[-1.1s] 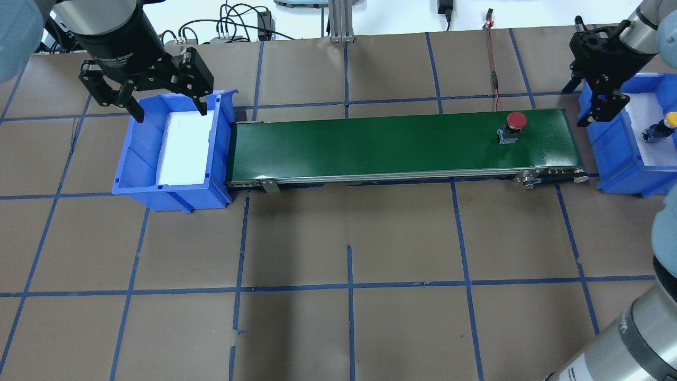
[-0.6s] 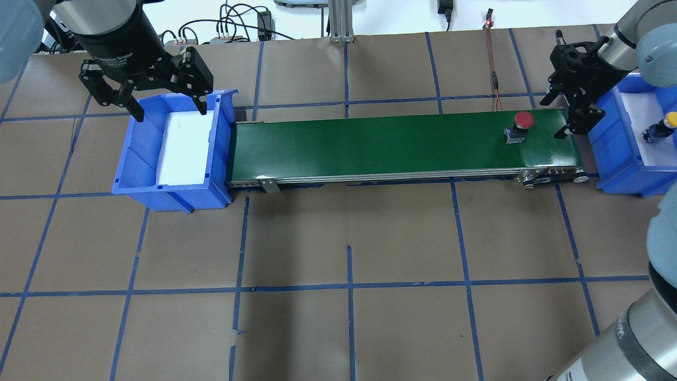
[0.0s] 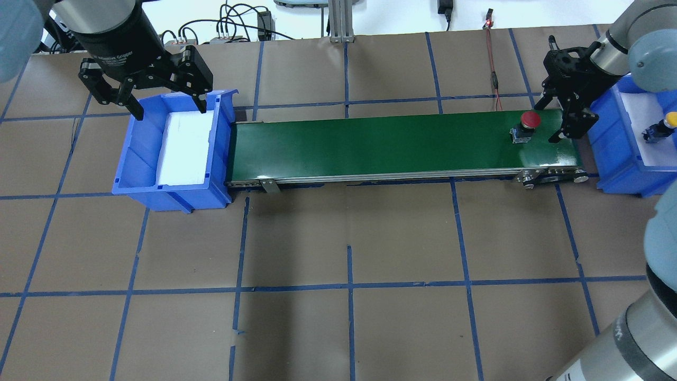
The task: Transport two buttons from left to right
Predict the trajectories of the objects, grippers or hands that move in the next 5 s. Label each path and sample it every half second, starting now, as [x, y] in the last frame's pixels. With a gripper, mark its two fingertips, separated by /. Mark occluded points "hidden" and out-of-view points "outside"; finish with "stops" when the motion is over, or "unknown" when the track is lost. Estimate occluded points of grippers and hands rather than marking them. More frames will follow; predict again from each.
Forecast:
red-capped push button: [526, 127] [531, 126] [538, 126] [544, 125] [550, 121] [586, 113] [633, 105] [650, 106] [641, 112] stops
robot's right gripper: [551, 141]/[538, 110] [551, 141]/[538, 111] [551, 141]/[538, 111] [550, 142]/[537, 113] [547, 135]/[541, 121] [582, 104]/[577, 92] [657, 94]/[651, 81] [642, 120]/[638, 108] [635, 127]/[630, 114] [654, 122]/[639, 90] [641, 96]/[619, 61]

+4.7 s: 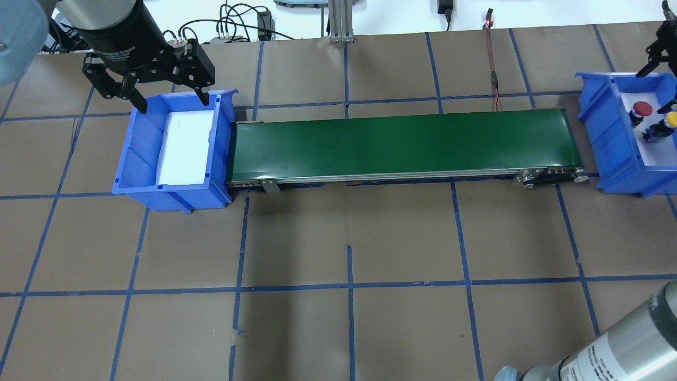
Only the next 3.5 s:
robot's left gripper: [148, 109]/[205, 101] [147, 110]/[204, 102] [147, 117]/[205, 111] [150, 122]/[206, 116] [146, 114]/[203, 109] [145, 112]/[202, 108] [149, 117]/[205, 114] [151, 117]/[206, 115]
robot's right gripper: [659, 112]/[640, 79] [619, 91]/[602, 55] [538, 87]/[553, 50] [469, 88]/[513, 63] [458, 82]/[513, 69] [456, 80]/[512, 70] [453, 86]/[506, 76] [450, 83]/[501, 74]

